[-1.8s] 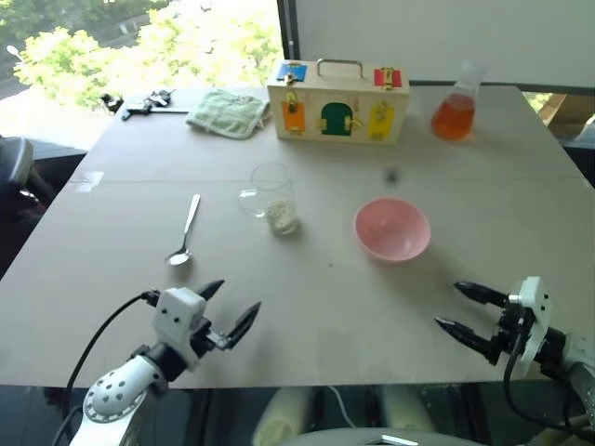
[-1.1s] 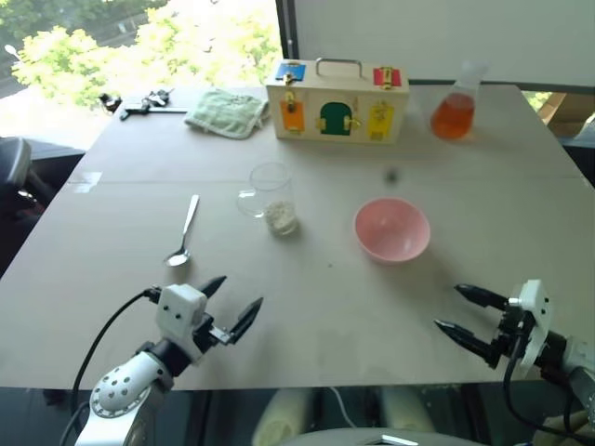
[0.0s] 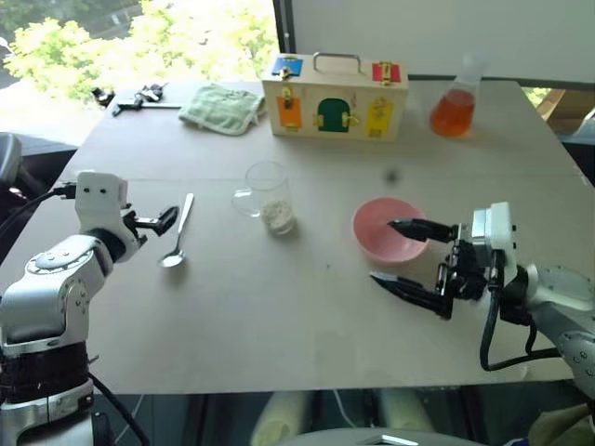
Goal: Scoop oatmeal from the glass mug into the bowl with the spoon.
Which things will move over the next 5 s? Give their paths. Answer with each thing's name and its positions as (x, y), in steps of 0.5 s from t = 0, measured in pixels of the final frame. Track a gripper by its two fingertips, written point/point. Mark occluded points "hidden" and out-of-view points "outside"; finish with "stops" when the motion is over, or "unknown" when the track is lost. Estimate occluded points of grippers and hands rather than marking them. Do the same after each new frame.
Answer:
metal spoon: (180, 233) (181, 235) (185, 236) (213, 229) (258, 223) (291, 220) (325, 218) (345, 216) (344, 217) (360, 209) (393, 185)
left gripper: (129, 203)/(178, 207) (158, 221)/(185, 225) (181, 232)/(191, 234) (211, 224)/(220, 227) (257, 219)/(262, 223) (289, 217)/(294, 221) (321, 215)/(326, 219) (340, 214)/(345, 218) (328, 203)/(338, 221) (262, 165)/(287, 198) (175, 161)/(209, 182)
right gripper: (388, 223)/(369, 273) (387, 222)/(367, 273) (387, 221)/(368, 270) (389, 215)/(372, 259) (387, 206)/(372, 243) (379, 202)/(363, 229) (371, 197)/(354, 214) (365, 194)/(352, 202) (363, 194)/(358, 197) (382, 186)/(377, 189) (417, 164)/(413, 166)

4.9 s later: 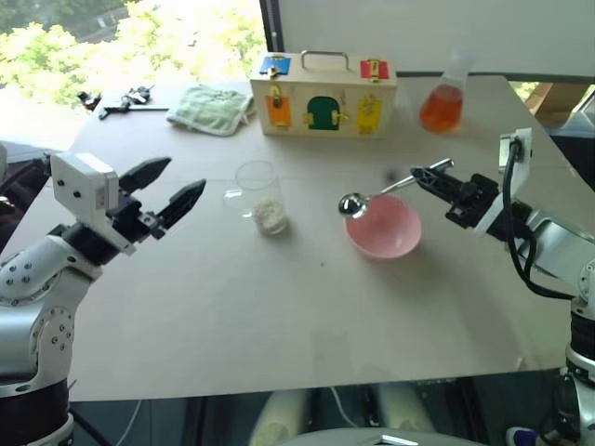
metal spoon: (391, 189) (400, 169) (405, 157) (406, 154) (390, 132) (371, 129) (358, 146) (345, 163) (356, 151) (363, 144) (371, 138)
glass mug: (259, 197) (259, 197) (260, 197) (260, 203) (277, 190) (299, 177) (315, 175) (330, 173) (328, 170) (325, 168) (322, 165)
left gripper: (171, 158)/(205, 179) (191, 171)/(222, 192) (212, 177)/(240, 199) (228, 176)/(240, 193) (248, 161)/(254, 168) (269, 147)/(276, 151) (287, 141)/(293, 146) (305, 136)/(311, 140) (300, 137)/(306, 141) (296, 139)/(302, 144) (291, 141)/(298, 146)
right gripper: (416, 167)/(411, 170) (425, 149)/(420, 152) (432, 136)/(427, 140) (432, 133)/(427, 136) (419, 107)/(413, 111) (399, 102)/(393, 107) (380, 121)/(375, 125) (362, 139)/(356, 144) (377, 127)/(372, 132) (388, 121)/(383, 126) (400, 115)/(394, 121)

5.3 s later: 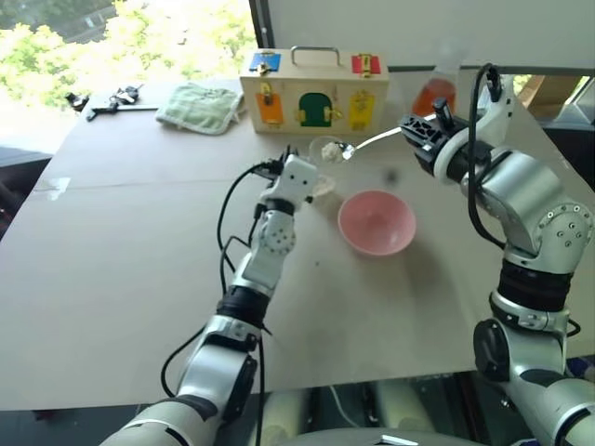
metal spoon: (376, 138) (376, 143) (378, 138) (384, 141) (399, 155) (414, 173) (429, 190) (418, 182) (405, 175) (400, 158) (395, 141)
glass mug: (321, 166) (326, 167) (325, 168) (332, 165) (327, 164) (319, 162) (311, 160) (300, 156) (296, 155) (310, 164) (325, 172)
left gripper: (289, 144)/(297, 148) (295, 146)/(302, 149) (293, 146)/(300, 150) (299, 142)/(307, 147) (295, 142)/(302, 146) (286, 141)/(294, 144) (278, 140)/(285, 143) (265, 136)/(273, 138) (260, 134)/(268, 136) (278, 140)/(285, 142) (296, 145)/(303, 149)
right gripper: (405, 116)/(400, 122) (405, 125)/(400, 131) (410, 123)/(404, 128) (417, 125)/(412, 130) (431, 139)/(425, 144) (446, 157)/(440, 161) (460, 175)/(455, 178) (436, 165)/(430, 170) (414, 156)/(409, 162) (417, 138)/(412, 143) (420, 120)/(414, 125)

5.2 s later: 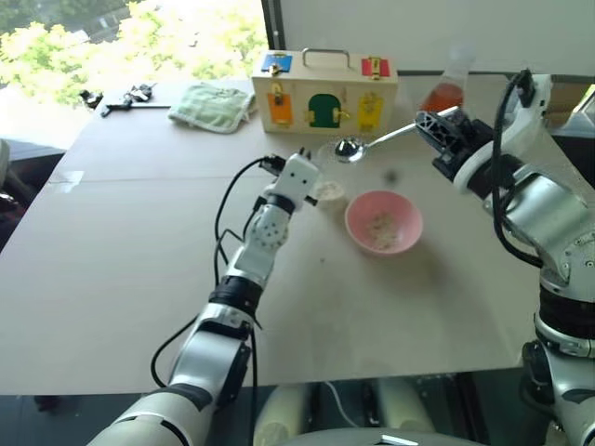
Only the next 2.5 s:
metal spoon: (393, 135) (346, 167) (293, 187) (262, 196) stops
glass mug: (331, 176) (330, 170) (285, 188) (253, 201) stops
left gripper: (303, 148)/(310, 151) (301, 144)/(308, 148) (243, 171)/(264, 176) (195, 188)/(234, 195) (190, 198)/(238, 207) (206, 240)/(250, 251)
right gripper: (421, 112)/(416, 117) (384, 108)/(376, 113) (420, 174)/(407, 176) (449, 232)/(435, 231) (452, 240)/(435, 242) (467, 259)/(442, 269)

